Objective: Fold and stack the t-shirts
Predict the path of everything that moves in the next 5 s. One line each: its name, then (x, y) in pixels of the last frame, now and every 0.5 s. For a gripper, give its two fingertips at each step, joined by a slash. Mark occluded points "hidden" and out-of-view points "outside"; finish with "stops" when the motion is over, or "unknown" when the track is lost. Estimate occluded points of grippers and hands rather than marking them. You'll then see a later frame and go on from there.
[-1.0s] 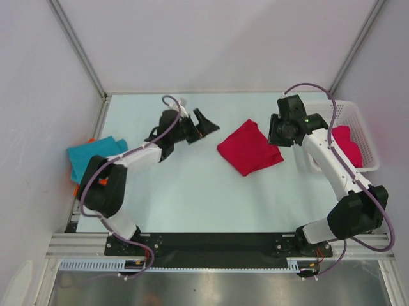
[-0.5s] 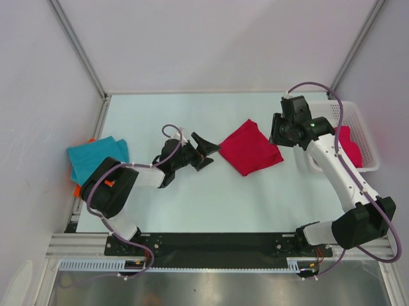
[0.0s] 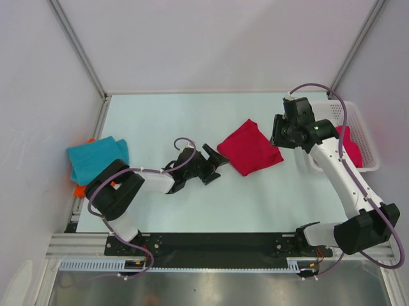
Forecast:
folded red t-shirt: (250, 149) (250, 149) (248, 144) (198, 131) (158, 139) (139, 138) (126, 133) (110, 144) (102, 151) (106, 156) (102, 162)
robot's left gripper: (220, 173)/(230, 160) (235, 166)/(244, 152) (237, 149)/(237, 149) (188, 122)/(188, 122) (141, 132)/(141, 132) (122, 124)/(122, 124) (114, 119)/(114, 119) (95, 139)/(95, 139) (88, 149)/(88, 149) (86, 159)/(86, 143) (72, 148)/(73, 132)
robot's right gripper: (271, 142)/(278, 143) (278, 142)/(285, 143) (282, 136)/(289, 138) (282, 133)/(289, 135) (282, 131)/(289, 132) (282, 128)/(289, 130) (280, 123)/(287, 125) (274, 123)/(280, 124) (268, 123)/(275, 124) stops

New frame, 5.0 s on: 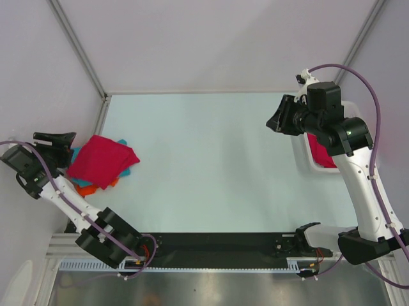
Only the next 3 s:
robot's left gripper: (72, 149)/(74, 133) (93, 152)/(94, 137) (96, 173)/(97, 156) (94, 163)/(95, 152) (205, 102)/(206, 102) (211, 137)/(212, 137) (186, 137)/(205, 145)
robot's right gripper: (268, 123)/(274, 124) (267, 125)/(274, 126) (268, 131)/(274, 132) (267, 134)/(274, 135) (265, 129)/(272, 131) (256, 127)/(263, 128) (250, 138)/(258, 140)

